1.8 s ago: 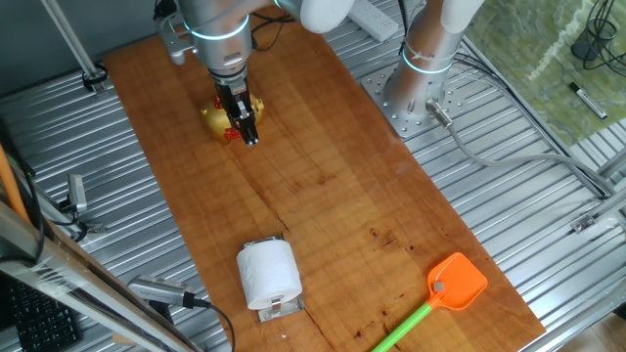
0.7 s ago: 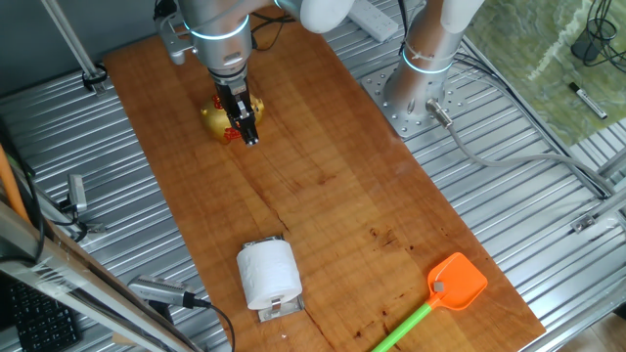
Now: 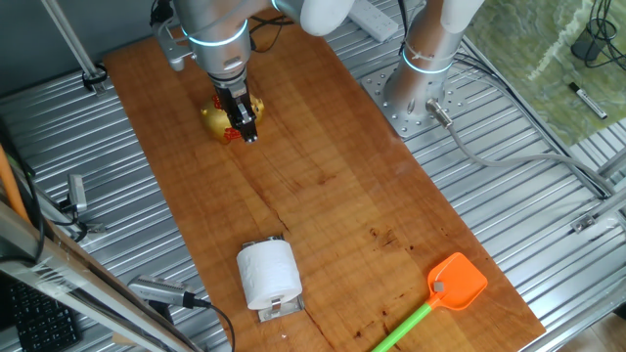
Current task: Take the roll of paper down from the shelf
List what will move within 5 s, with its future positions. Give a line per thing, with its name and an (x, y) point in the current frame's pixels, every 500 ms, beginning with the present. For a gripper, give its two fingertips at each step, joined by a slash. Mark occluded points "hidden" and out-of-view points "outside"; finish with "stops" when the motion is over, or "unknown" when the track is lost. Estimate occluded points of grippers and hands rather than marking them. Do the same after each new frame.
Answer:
gripper: (251, 143)/(233, 114) (246, 136)/(240, 125) (243, 131)/(243, 131) stops

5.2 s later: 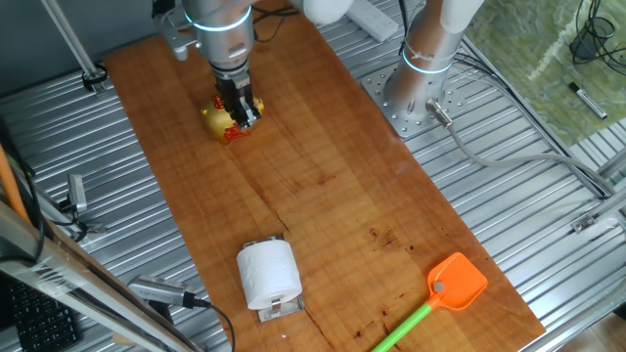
gripper: (244, 129)/(244, 129) (239, 155)/(239, 155) (242, 191)/(242, 191) (247, 221)/(247, 221) (253, 240)/(253, 240) (254, 243)/(254, 243) (254, 243)/(254, 243) (259, 241)/(249, 245) (270, 236)/(235, 248) (276, 231)/(227, 248) (275, 230)/(227, 246)

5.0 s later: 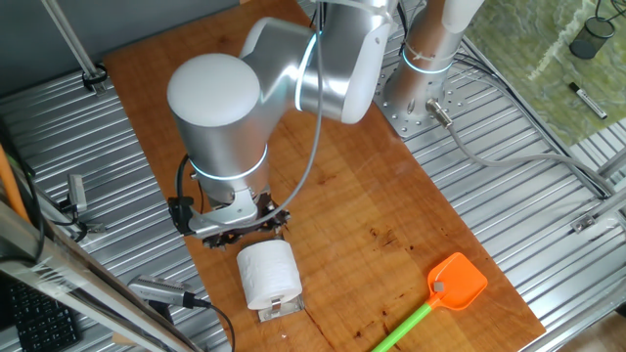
gripper: (275, 230)/(227, 246) (275, 230)/(227, 247) (275, 230)/(227, 246) (271, 234)/(232, 245) (269, 231)/(233, 248) (270, 230)/(234, 249) (278, 235)/(241, 250) (289, 241)/(251, 255) (292, 244)/(254, 256) (293, 249)/(255, 261) (295, 251)/(257, 262)

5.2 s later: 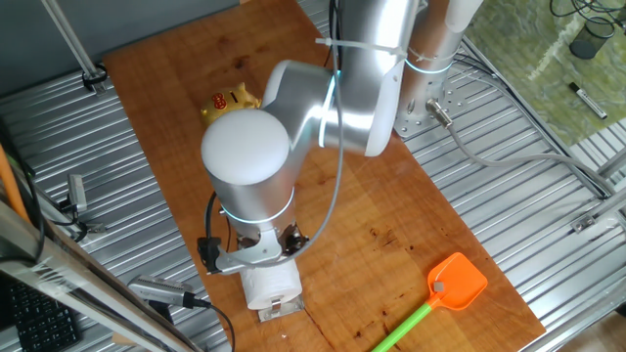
gripper: (294, 253)/(257, 264) (292, 256)/(255, 267) (291, 258)/(253, 269) (289, 260)/(252, 271) (289, 262)/(252, 273) (287, 263)/(250, 274) (287, 263)/(249, 275) (291, 261)/(245, 275) stops

